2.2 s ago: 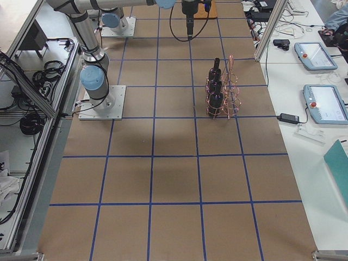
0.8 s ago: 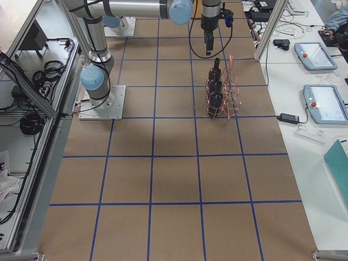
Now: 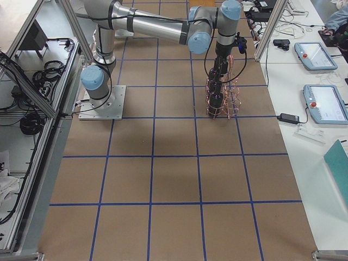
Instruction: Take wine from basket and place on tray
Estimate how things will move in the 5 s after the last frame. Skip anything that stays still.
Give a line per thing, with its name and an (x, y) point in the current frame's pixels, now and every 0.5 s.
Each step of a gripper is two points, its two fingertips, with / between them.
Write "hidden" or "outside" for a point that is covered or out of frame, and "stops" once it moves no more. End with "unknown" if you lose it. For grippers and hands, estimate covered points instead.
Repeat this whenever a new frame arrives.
dark wine bottle: (216, 90) (216, 90) (216, 89) (217, 86) (216, 82) (209, 69) (203, 58) (199, 52) (195, 46) (191, 43) (188, 41)
robot's right gripper: (219, 64)/(221, 76) (218, 67)/(220, 78) (217, 71)/(218, 78) (217, 73)/(218, 77) (218, 61)/(219, 65) (211, 46)/(211, 50) (202, 39)/(202, 42) (198, 32)/(197, 35) (193, 28)/(192, 31) (189, 25)/(187, 27) (187, 24)/(186, 27)

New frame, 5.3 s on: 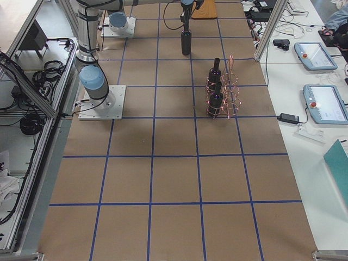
robot's left gripper: outside outside outside outside outside (188, 1)/(187, 8) (190, 13)/(189, 20) (191, 20)/(190, 27) (191, 22)/(190, 29) (190, 25)/(189, 28) (189, 24)/(189, 27)
robot's right gripper: (187, 24)/(185, 26) (188, 22)/(185, 27) (192, 17)/(188, 25) (198, 17)/(196, 27) (198, 24)/(199, 34) (193, 25)/(194, 36) (196, 25)/(198, 36) stops

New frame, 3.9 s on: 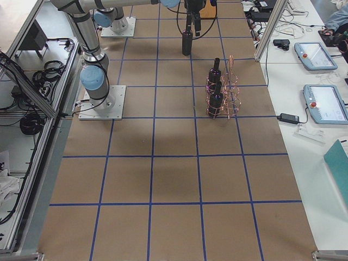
dark wine bottle: (187, 39) (187, 39) (187, 38) (187, 36) (192, 26) (200, 7) (202, 2) hidden hidden (203, 1) (203, 1)
robot's left gripper: (191, 21)/(190, 28) (190, 24)/(190, 28) (189, 25)/(189, 27) (190, 23)/(190, 26) (198, 5)/(197, 8) outside outside outside outside outside outside

